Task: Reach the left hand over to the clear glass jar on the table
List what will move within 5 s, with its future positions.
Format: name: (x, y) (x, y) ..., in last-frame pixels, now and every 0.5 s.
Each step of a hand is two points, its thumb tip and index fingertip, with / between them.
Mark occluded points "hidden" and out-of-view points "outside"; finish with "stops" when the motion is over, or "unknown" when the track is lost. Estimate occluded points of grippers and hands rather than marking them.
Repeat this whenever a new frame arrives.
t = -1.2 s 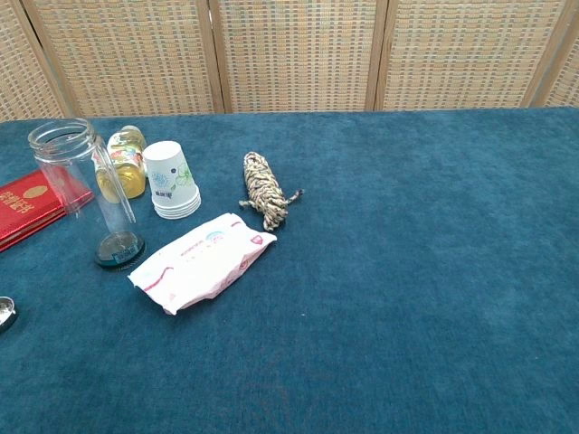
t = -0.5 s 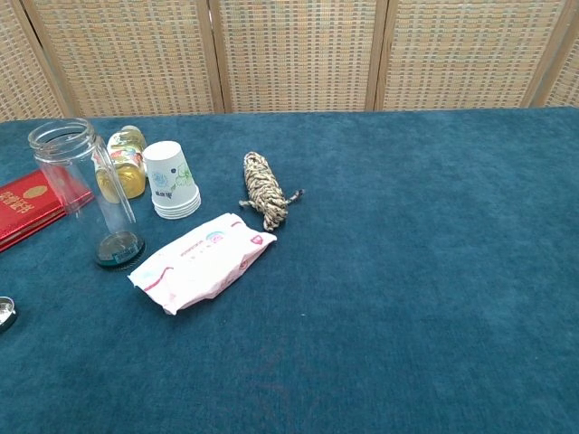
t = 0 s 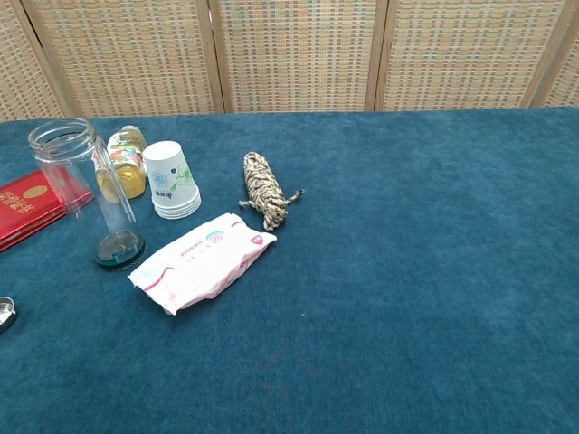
left hand: outside outside outside outside (0, 283)/(0, 261) (0, 293)/(0, 277) (0, 297)/(0, 287) (0, 298)/(0, 292) (0, 298)/(0, 294) (0, 298)/(0, 296) (0, 291)/(0, 288)

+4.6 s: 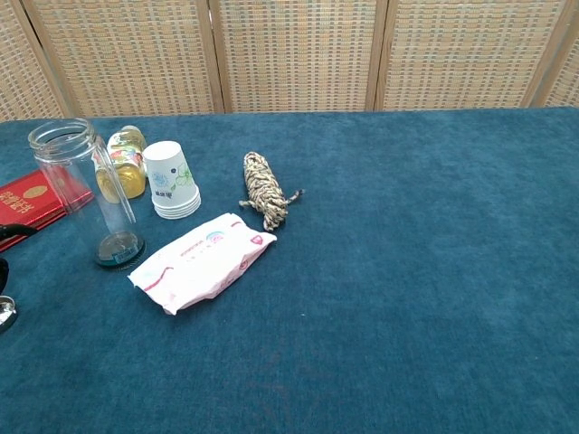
round metal tea strainer: (0, 313) (0, 305) (0, 279) (0, 221) (6, 159) (18, 125) (37, 123) (52, 126) (59, 132) (64, 138) (65, 140)
left hand: (0, 298)/(0, 296) (0, 289)/(0, 286) (0, 262)/(0, 258) (0, 200)/(0, 196) (0, 139)/(1, 134) (7, 108)/(10, 103) (27, 106)/(32, 104) (43, 112)/(48, 109) (52, 117)/(56, 115) (51, 121)/(59, 119) (42, 114)/(66, 101)

